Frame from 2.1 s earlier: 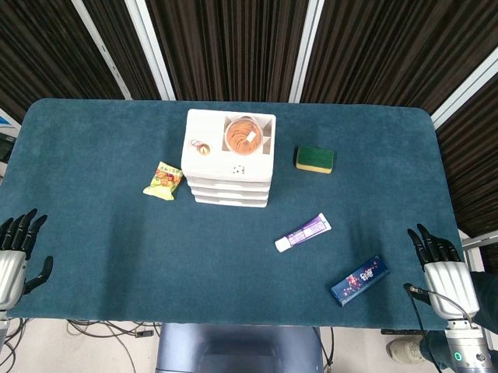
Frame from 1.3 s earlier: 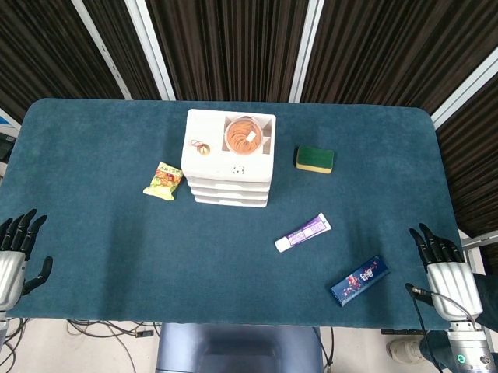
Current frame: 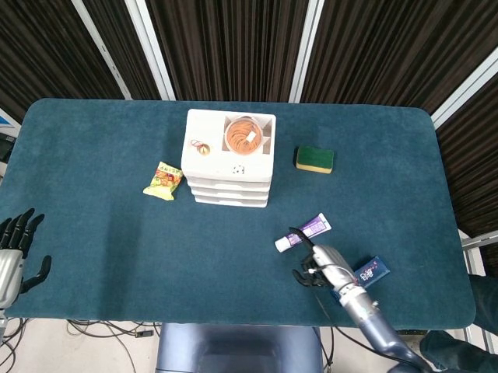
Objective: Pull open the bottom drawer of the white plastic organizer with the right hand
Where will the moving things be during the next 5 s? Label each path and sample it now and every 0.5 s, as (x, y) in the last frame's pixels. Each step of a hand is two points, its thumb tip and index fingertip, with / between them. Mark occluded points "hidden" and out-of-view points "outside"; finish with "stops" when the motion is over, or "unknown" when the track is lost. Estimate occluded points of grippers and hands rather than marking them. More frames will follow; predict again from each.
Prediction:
right robot hand: (293, 271)/(290, 228) (257, 256)/(255, 218) (239, 243)/(239, 207) (229, 231)/(231, 198) (223, 226)/(223, 194) (219, 226)/(220, 194) (217, 225)/(218, 194) (216, 225)/(218, 194) (215, 225)/(216, 194) (213, 229)/(214, 197) (213, 237)/(211, 205)

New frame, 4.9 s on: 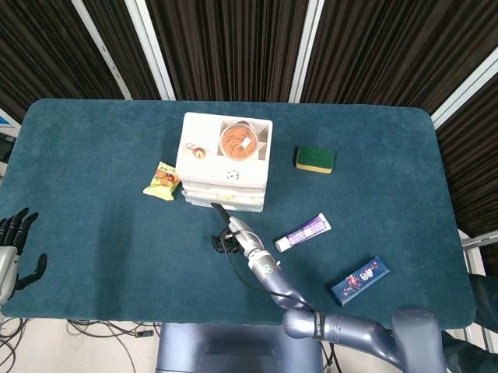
clear plastic drawer: (226, 186) (225, 190) (225, 190) (225, 190) (225, 190) (225, 190) (225, 191) (223, 196) (223, 199) (223, 201) (222, 203)
small yellow candy packet: hidden (226, 196) (226, 196) (226, 196) (226, 196) (225, 196) (225, 197) (224, 201) (225, 204) (224, 206) (224, 208)
right robot hand: (213, 236)/(212, 204) (214, 242)/(210, 209) (222, 246)/(218, 214) (225, 243)/(218, 208) (228, 236)/(222, 201) (229, 235)/(223, 202) (227, 236)/(219, 206) (226, 239)/(216, 211) (227, 243)/(217, 216) (226, 245)/(216, 218) (223, 245)/(214, 220)

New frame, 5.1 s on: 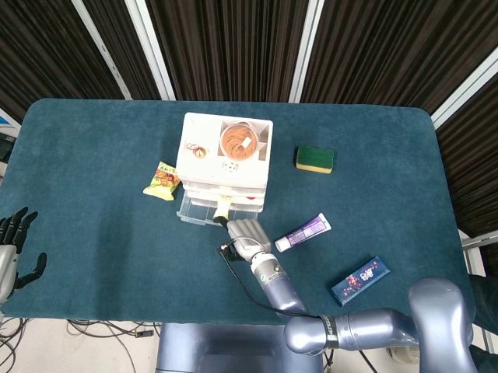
clear plastic drawer: (222, 204) (221, 210) (220, 215) stops
small yellow candy packet: (223, 208) (223, 214) (223, 219) (222, 221) (220, 221) (220, 221) (220, 221) (220, 221) (220, 221) hidden hidden
miniature soccer ball: (230, 166) (225, 172) stops
right robot hand: (223, 246)/(214, 221) (223, 251)/(214, 226) (224, 256)/(214, 232) (225, 258)/(214, 234) (226, 246)/(214, 218) (223, 237)/(208, 203) (221, 230)/(201, 198) (217, 228)/(196, 207) (216, 228)/(197, 214) (214, 228)/(199, 218) (214, 228)/(202, 219)

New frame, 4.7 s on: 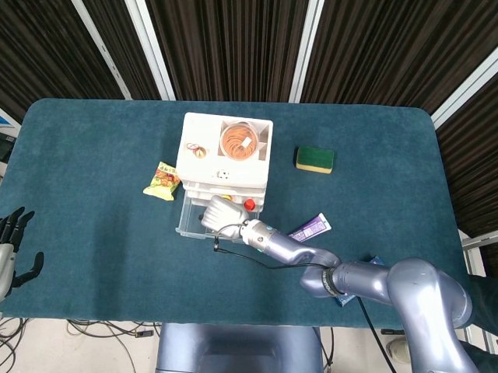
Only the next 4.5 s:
right robot hand: (214, 228)/(200, 218) (215, 228)/(203, 219) (215, 228)/(205, 220) (214, 226)/(204, 219) (222, 219)/(210, 211) (255, 213)/(241, 200) (286, 213)/(275, 201) (287, 218)/(280, 206) (297, 219)/(290, 196) (321, 212)/(310, 171)

